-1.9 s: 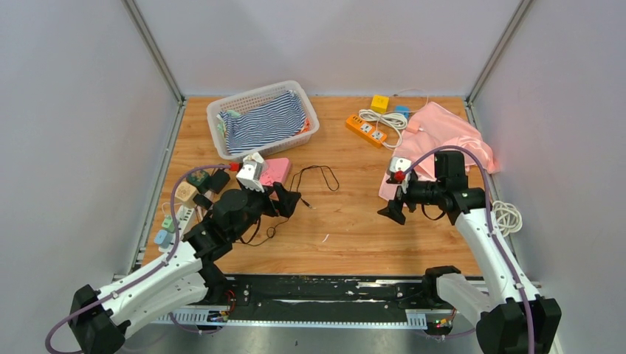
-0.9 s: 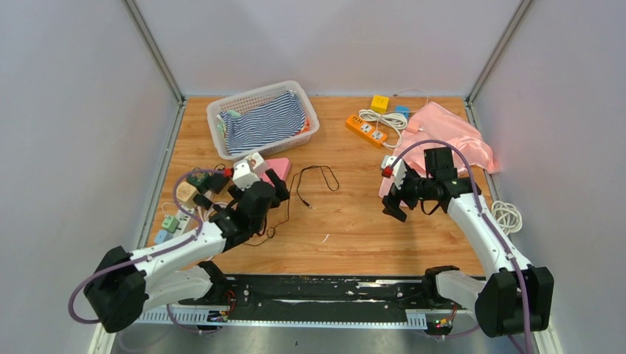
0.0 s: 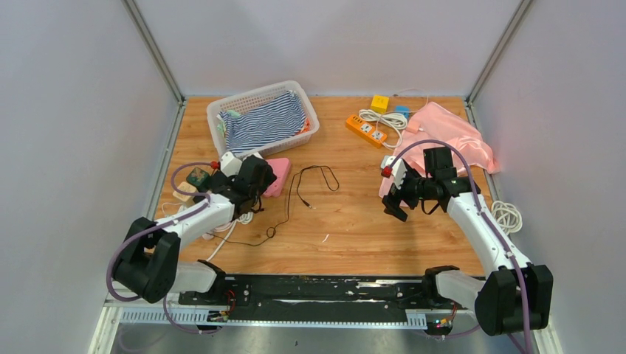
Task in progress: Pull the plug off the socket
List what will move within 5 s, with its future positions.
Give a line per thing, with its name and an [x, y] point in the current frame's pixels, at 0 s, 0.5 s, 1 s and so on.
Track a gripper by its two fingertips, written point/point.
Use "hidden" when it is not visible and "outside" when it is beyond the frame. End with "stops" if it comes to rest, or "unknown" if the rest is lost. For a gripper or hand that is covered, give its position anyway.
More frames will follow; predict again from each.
pink triangular socket: [273, 172] [273, 172] [273, 172] [273, 172] [273, 171] [276, 172] [281, 173] [298, 179] [324, 189] [340, 198] [345, 203]
white cube adapter: [254, 162] [254, 162] [254, 162] [254, 162] [254, 161] [257, 160] [263, 159] [282, 162] [313, 169] [335, 175] [341, 179]
thin black cable: [291, 202] [291, 202] [291, 202] [291, 202] [291, 202] [291, 202] [291, 202] [296, 208] [308, 219] [315, 227] [318, 232]
robot's left gripper: [251, 191]/[269, 173] [256, 193]/[270, 177] [257, 194]/[270, 178] [263, 190]/[272, 180] [266, 188]/[274, 179] [268, 183]/[272, 179] [272, 181]/[275, 178] [288, 185]/[291, 184] [311, 194]/[315, 193] [334, 204]/[338, 206] [333, 211]/[345, 219]
robot's right gripper: [385, 211]/[395, 185] [384, 211]/[393, 185] [383, 211]/[393, 185] [383, 211]/[392, 185] [382, 212]/[392, 185] [382, 214]/[390, 187] [381, 215]/[389, 187] [380, 215]/[388, 187] [379, 216]/[385, 189] [375, 215]/[381, 187] [362, 204]/[372, 182]

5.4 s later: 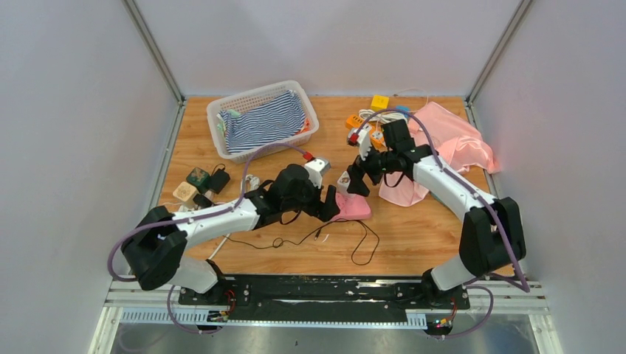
robot's left gripper: [321, 200]/[339, 211] [308, 193]/[327, 205] [322, 188]/[342, 201] [325, 195]/[347, 205] [330, 205]/[347, 213] [337, 205]/[349, 212] [349, 206]/[353, 209] [351, 206]/[356, 209] [352, 205]/[356, 208] [352, 206]/[359, 211] [351, 211]/[354, 213]

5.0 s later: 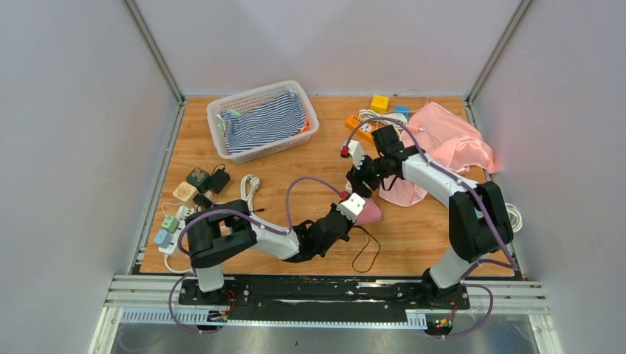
pink triangular socket: [362, 210] [362, 210] [360, 210] [359, 211] [358, 211] [354, 212] [350, 212] stops
white cube adapter: [356, 188] [356, 188] [356, 188] [355, 189] [354, 189] [350, 189] [346, 190] [344, 190] hidden hidden hidden
robot's left gripper: [351, 211]/[354, 213] [350, 208]/[353, 210] [351, 210]/[354, 212] [349, 212]/[352, 214] [347, 211]/[350, 214] [342, 210]/[345, 212] stops
robot's right gripper: [353, 195]/[358, 181] [354, 194]/[359, 180] [354, 195]/[359, 181] [352, 196]/[358, 182] [351, 196]/[356, 183] [347, 196]/[352, 183] [344, 196]/[349, 183] stops

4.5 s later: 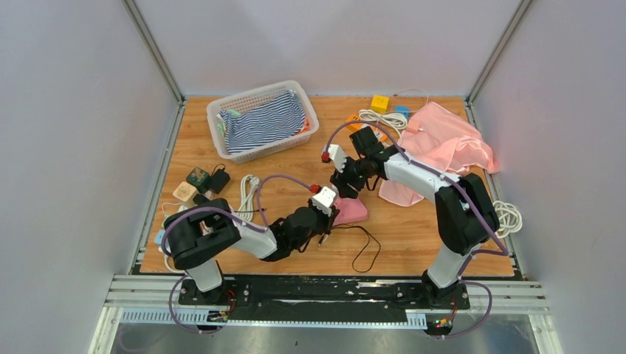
small pink plug: hidden hidden hidden hidden hidden [339, 197] [340, 204] [346, 214] [354, 224] [358, 228] [359, 228]
robot's left gripper: [337, 208]/[340, 210] [338, 209]/[341, 211] [336, 209]/[339, 211] [333, 209]/[336, 212] [335, 195]/[338, 196] [342, 199]/[344, 201] [343, 206]/[345, 208] [350, 216]/[352, 219] [360, 228]/[361, 231] stops
robot's right gripper: [342, 198]/[347, 184] [342, 199]/[346, 185] [342, 199]/[347, 185] [340, 201]/[345, 187] [341, 199]/[345, 185] [344, 200]/[348, 185] [353, 211]/[360, 189] [368, 210]/[370, 181] [370, 243]/[363, 219] [366, 240]/[362, 226] [364, 233]/[362, 228]

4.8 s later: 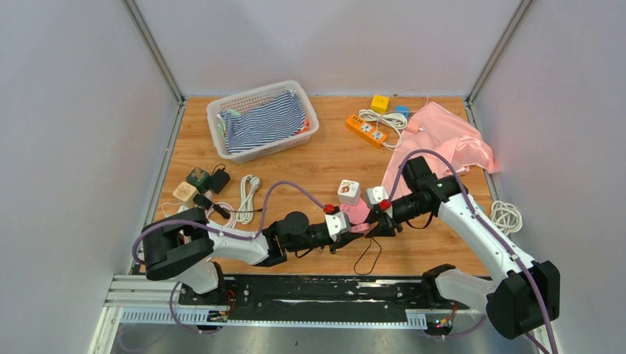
small pink plug: [359, 228] [359, 228] [359, 231] [360, 230] [364, 221] [369, 204] [373, 187] [375, 171] [392, 166] hidden hidden
robot's left gripper: [362, 229]/[364, 233] [363, 230]/[364, 234] [358, 217]/[366, 240] [348, 216]/[359, 245] [345, 210]/[359, 239] [343, 208]/[358, 236] [342, 208]/[358, 235] [342, 208]/[357, 235] [341, 208]/[357, 235] [337, 205]/[355, 229] [336, 204]/[353, 226]
robot's right gripper: [365, 236]/[362, 227] [363, 232]/[362, 227] [365, 234]/[363, 229] [365, 233]/[364, 228] [368, 225]/[367, 220] [373, 208]/[373, 203] [380, 188]/[381, 183] [380, 174]/[381, 170] [397, 170]/[400, 166] [431, 179]/[435, 176] [456, 205]/[461, 202]

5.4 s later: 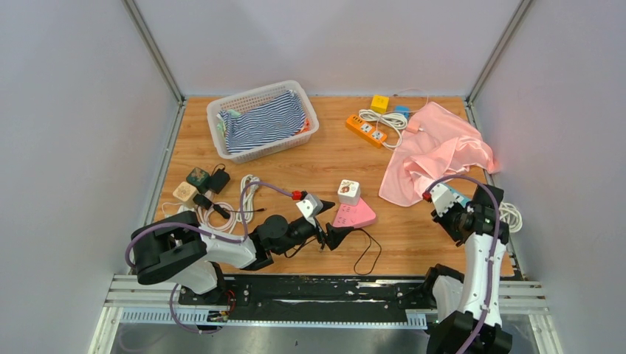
robot's left gripper: [336, 204]/[353, 226] [336, 204]/[353, 227] [336, 205]/[353, 228] [336, 206]/[352, 229] [336, 206]/[353, 229] [336, 206]/[352, 230] [336, 206]/[352, 230] [329, 201]/[345, 220] [334, 188]/[357, 199] [332, 186]/[358, 198] [337, 188]/[361, 202]
robot's right gripper: [446, 227]/[449, 224] [441, 227]/[445, 223] [434, 233]/[448, 217] [430, 221]/[446, 201] [437, 228]/[443, 220] [440, 237]/[444, 232] [441, 224]/[446, 218] [421, 198]/[428, 187] [405, 210]/[412, 198] stops

